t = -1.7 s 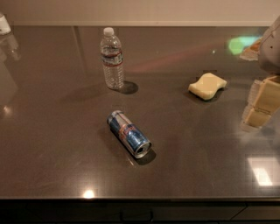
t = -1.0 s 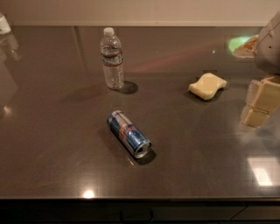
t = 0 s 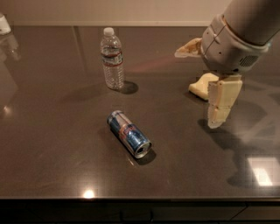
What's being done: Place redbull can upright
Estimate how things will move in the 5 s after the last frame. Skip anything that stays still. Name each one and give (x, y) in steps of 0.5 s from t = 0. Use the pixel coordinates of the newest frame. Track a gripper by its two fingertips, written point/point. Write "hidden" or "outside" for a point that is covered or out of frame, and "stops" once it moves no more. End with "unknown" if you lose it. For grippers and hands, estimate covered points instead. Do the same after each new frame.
robot gripper: (175, 55)/(212, 127) (154, 62)/(199, 122) (137, 72)/(191, 122) (122, 83)/(186, 126) (107, 95)/(180, 129) (99, 117)/(178, 138) (98, 131)/(175, 139) (98, 141)/(173, 137) (101, 148)/(174, 135) (103, 155)/(174, 132) (112, 156)/(167, 134)

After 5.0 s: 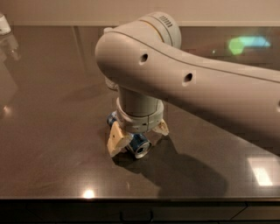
blue and silver Red Bull can: (129, 134) (131, 133) (131, 125) (130, 115) (130, 106) (130, 99) (134, 95) (139, 93) (143, 91) (145, 89) (148, 89)
robot gripper: (112, 156)/(167, 134) (122, 151)/(156, 137) (122, 141)/(150, 133) (116, 127)/(146, 126) (114, 114)/(142, 120) (114, 101)/(138, 116) (117, 91)/(136, 111) (122, 84)/(134, 106) (128, 80)/(133, 100) (134, 76)/(134, 95) (140, 76)/(136, 92)

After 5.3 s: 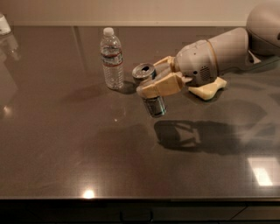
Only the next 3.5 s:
blue and silver Red Bull can: (150, 90) (155, 93) (159, 94) (161, 96) (163, 98) (164, 100) stops
robot gripper: (143, 76)/(138, 91) (151, 78)/(145, 93) (155, 79)/(149, 93) (158, 81)/(151, 94) (161, 84)/(154, 97) (162, 86)/(155, 99) (162, 88)/(155, 103) (165, 74)/(168, 123)

